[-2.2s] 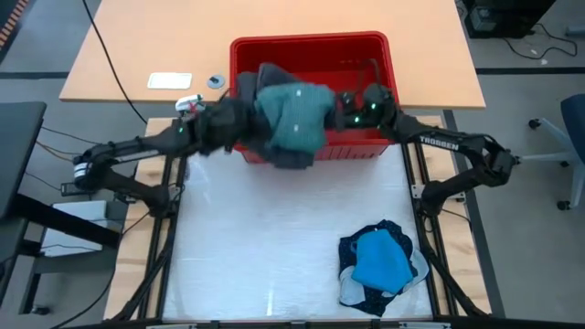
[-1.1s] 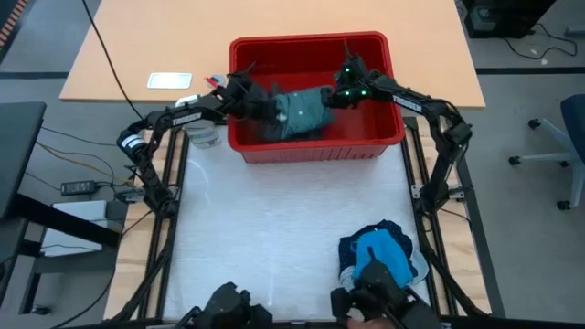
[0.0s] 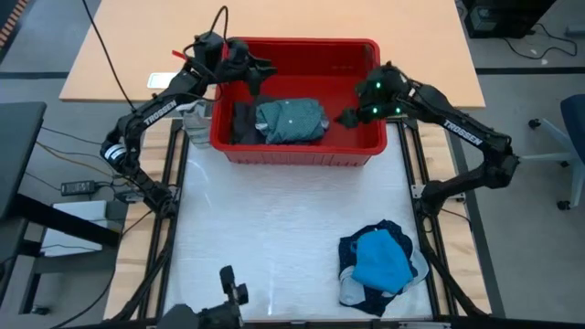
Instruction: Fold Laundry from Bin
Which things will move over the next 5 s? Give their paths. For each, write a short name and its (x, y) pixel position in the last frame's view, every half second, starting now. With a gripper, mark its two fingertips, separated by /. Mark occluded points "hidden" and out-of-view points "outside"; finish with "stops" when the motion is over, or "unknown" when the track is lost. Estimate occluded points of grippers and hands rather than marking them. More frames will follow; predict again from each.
bright blue garment: (381, 261) (381, 261) (381, 261) (353, 251) (321, 239) (303, 232) (302, 232) (301, 230) (306, 202) (310, 173) (317, 109)
navy dotted and light gray garment: (380, 269) (380, 269) (380, 269) (353, 258) (321, 247) (304, 241) (303, 241) (302, 240) (300, 212) (297, 183) (306, 125)
robot's left gripper: (273, 62)/(277, 69) (305, 103)/(309, 109) (305, 182)/(311, 190) (291, 223)/(299, 230) (264, 231)/(273, 237) (264, 230)/(276, 236) (273, 224)/(283, 226) (281, 228)/(290, 229) (295, 232)/(295, 233) (299, 186)/(299, 186) (301, 94)/(302, 95)
robot's right gripper: (333, 119)/(342, 117) (344, 172)/(352, 162) (382, 242)/(385, 231) (371, 271)/(376, 260) (313, 242)/(319, 235) (334, 228)/(343, 217) (330, 227)/(341, 224) (315, 229)/(326, 226) (305, 240)/(308, 239) (305, 198)/(306, 199) (315, 105)/(316, 107)

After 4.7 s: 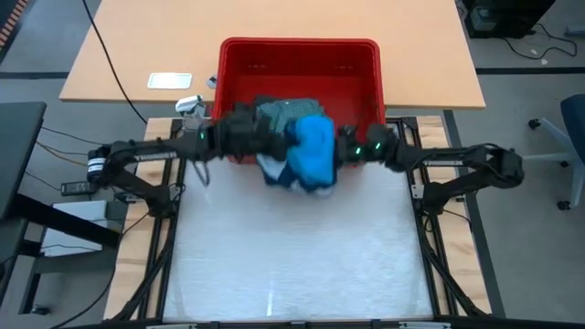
red plastic bin: (298, 101) (298, 101) (305, 102) (310, 105) (313, 105) (313, 99) (314, 67) (316, 53) stops
teal dotted garment: (291, 121) (291, 121) (293, 123) (296, 126) (297, 128) (297, 120) (294, 81) (295, 62) stops
dark gray garment: (267, 122) (267, 122) (271, 125) (275, 128) (277, 130) (277, 122) (278, 80) (281, 61) stops
bright blue garment: (312, 150) (320, 89) (323, 104) (346, 119) (358, 124) (356, 117) (351, 85) (350, 73) stops
navy dotted and light gray garment: (297, 159) (311, 108) (317, 116) (319, 122) (319, 124) (319, 117) (318, 80) (319, 64) stops
robot's left gripper: (298, 149)/(299, 149) (306, 86)/(308, 86) (307, 114)/(311, 114) (295, 87)/(300, 90) (290, 139)/(290, 147) (272, 186)/(272, 186) (274, 121)/(274, 121) (274, 103)/(275, 103) (312, 118)/(312, 118) (330, 151)/(330, 151) (296, 159)/(296, 159)
robot's right gripper: (307, 163)/(308, 165) (319, 96)/(322, 99) (329, 120)/(338, 123) (353, 93)/(370, 97) (349, 148)/(351, 139) (352, 170)/(352, 168) (343, 112)/(343, 112) (349, 95)/(349, 94) (359, 119)/(359, 119) (365, 153)/(365, 153) (368, 169)/(368, 169)

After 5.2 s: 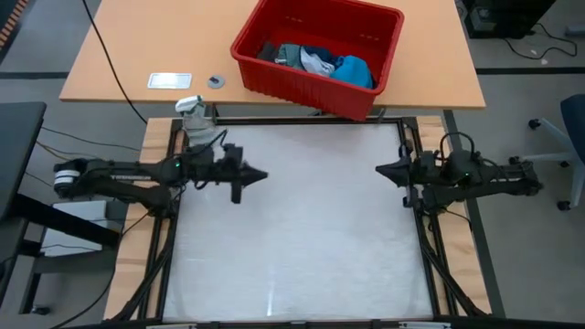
robot's left gripper: (272, 173)/(272, 173) (245, 187)/(245, 187) (237, 193)/(237, 193) (228, 195)/(228, 195) stops
robot's right gripper: (374, 169)/(374, 169) (367, 181)/(367, 181) (368, 177)/(368, 177) (367, 172)/(367, 172) (367, 178)/(367, 178) (370, 181)/(370, 181) stops

